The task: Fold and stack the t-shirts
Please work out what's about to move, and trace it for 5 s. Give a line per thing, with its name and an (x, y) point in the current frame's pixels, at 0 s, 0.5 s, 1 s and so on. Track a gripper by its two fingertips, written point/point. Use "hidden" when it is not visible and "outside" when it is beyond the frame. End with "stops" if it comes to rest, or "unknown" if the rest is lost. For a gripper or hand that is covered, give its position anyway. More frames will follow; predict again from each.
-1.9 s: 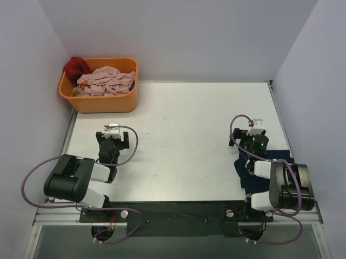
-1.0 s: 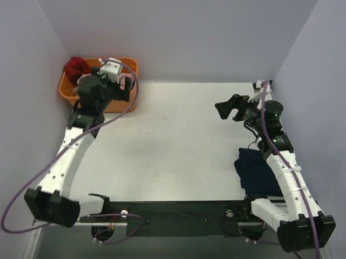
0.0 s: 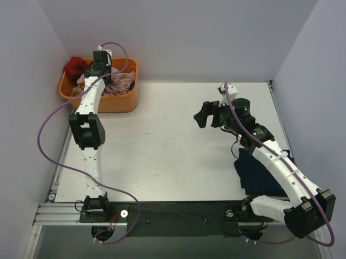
pink printed t-shirt: (106, 82) (96, 59) (121, 108) (176, 154) (189, 162) (188, 162) (188, 158) (167, 57) (179, 97) (189, 117) (189, 118)
robot's left gripper: (103, 81)/(103, 81) (85, 32)/(85, 32) (108, 24)/(108, 24) (189, 107)/(199, 116) (153, 118)/(159, 122) (163, 145)/(169, 150) (164, 132)/(164, 132) (107, 9)/(107, 9) (187, 129)/(187, 138) (169, 114)/(176, 124) (148, 113)/(158, 122)
robot's right gripper: (194, 116)/(212, 112) (190, 111)/(208, 105) (187, 102)/(205, 93) (228, 110)/(247, 115) (208, 134)/(226, 133) (214, 143)/(228, 143) (215, 120)/(217, 120) (240, 37)/(242, 37) (225, 75)/(239, 82) (225, 111)/(243, 117) (208, 149)/(213, 150)

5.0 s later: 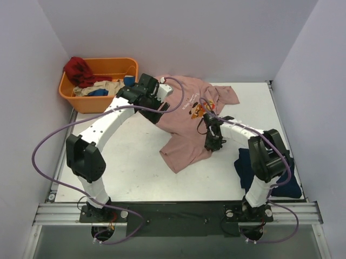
pink printed t-shirt: (189, 118) (202, 115) (201, 115) (201, 115) (200, 115) (197, 114) (192, 112) (203, 101) (199, 98) (189, 112) (180, 136)
robot's left gripper: (148, 112)/(158, 121) (151, 114)/(156, 118) (164, 111)/(168, 115) (165, 110)/(165, 110) (152, 111)/(152, 111) (144, 104)/(144, 104) (110, 53)/(110, 53) (130, 34)/(130, 34) (126, 31)/(126, 31) (124, 132)/(124, 132) (114, 165)/(114, 165)
robot's right gripper: (209, 149)/(212, 150) (236, 128)/(245, 133) (228, 139)/(241, 143) (223, 157)/(235, 161) (222, 162)/(233, 166) (237, 139)/(238, 140) (288, 92)/(291, 93) (284, 34)/(286, 35) (305, 37)/(307, 38) (222, 158)/(224, 158) (221, 180)/(222, 181)

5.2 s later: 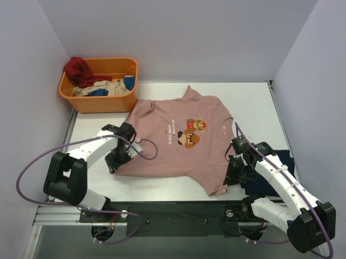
pink printed t-shirt: (178, 140) (174, 148) (174, 148) (177, 147) (184, 141) (203, 106) (234, 46) (209, 101) (186, 141) (185, 142) (187, 137)
robot's left gripper: (112, 173)/(112, 173) (120, 164)/(121, 167) (118, 178)/(119, 187) (115, 180)/(115, 180) (115, 157)/(115, 157) (141, 58)/(141, 58) (149, 20)/(149, 20) (140, 103)/(140, 103) (124, 168)/(124, 168) (127, 154)/(127, 154) (129, 144)/(129, 144)
robot's right gripper: (224, 184)/(225, 185) (225, 191)/(227, 191) (227, 187)/(228, 187) (231, 185)/(232, 186) (239, 163)/(241, 164) (271, 63)/(272, 64) (332, 18)/(333, 20) (261, 123)/(262, 125) (227, 186)/(229, 187) (226, 153)/(228, 153) (224, 134)/(226, 134)

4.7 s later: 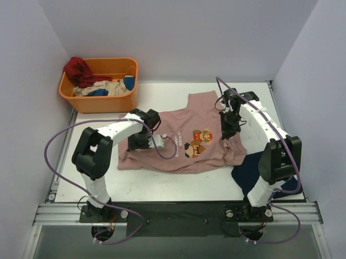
pink printed t-shirt: (187, 138) (187, 136) (185, 133) (185, 133) (185, 133) (185, 133) (184, 138) (181, 143) stops
robot's left gripper: (129, 150)/(129, 150) (127, 145)/(127, 145) (122, 141)/(122, 143) (112, 119)/(115, 123) (125, 148)/(125, 159) (121, 157)/(122, 161) (115, 165)/(115, 165) (113, 166)/(113, 173) (119, 142)/(122, 148) (125, 144)/(127, 148) (123, 151)/(124, 153)
robot's right gripper: (223, 139)/(225, 139) (226, 128)/(227, 128) (220, 122)/(222, 122) (227, 115)/(237, 117) (235, 139)/(247, 143) (233, 145)/(240, 148) (247, 151)/(248, 152) (243, 149)/(253, 154) (222, 137)/(232, 139) (218, 149)/(221, 150) (218, 148)/(220, 148)

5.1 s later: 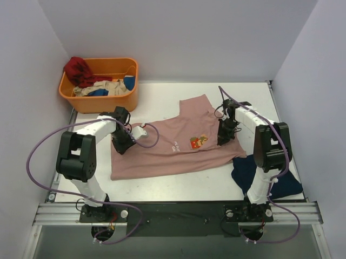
robot's left gripper: (122, 152)/(123, 154) (121, 153)/(121, 153) (113, 156)/(113, 156) (110, 157)/(110, 157) (104, 152)/(107, 156) (98, 126)/(104, 127) (102, 122)/(109, 120) (105, 120)/(109, 119) (101, 129)/(106, 129) (97, 118)/(104, 119) (96, 123)/(102, 125)
robot's right gripper: (218, 145)/(219, 145) (217, 141)/(218, 141) (201, 126)/(203, 126) (194, 125)/(200, 126) (188, 109)/(199, 110) (205, 92)/(214, 97) (198, 91)/(203, 97) (196, 96)/(197, 97) (193, 84)/(194, 85) (193, 89)/(194, 90) (194, 89)/(195, 89)

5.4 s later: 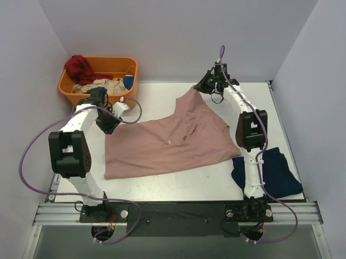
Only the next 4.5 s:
pink printed t-shirt: (175, 141) (175, 141) (174, 141) (174, 141) (172, 151) (172, 153) (171, 151) (170, 149) (169, 151) (168, 153)
robot's left gripper: (108, 129)/(112, 133) (110, 122)/(114, 128) (111, 127)/(114, 129) (110, 131)/(110, 131) (107, 147)/(107, 147) (107, 150)/(107, 150) (105, 124)/(105, 124) (106, 150)/(106, 150) (101, 149)/(103, 153) (93, 150)/(99, 162)
robot's right gripper: (194, 88)/(195, 88) (194, 89)/(195, 90) (193, 88)/(194, 89) (197, 90)/(198, 91) (216, 125)/(217, 125) (224, 134)/(225, 134) (223, 108)/(224, 109) (224, 144)/(225, 144) (222, 147)/(230, 151) (200, 126)/(211, 127)

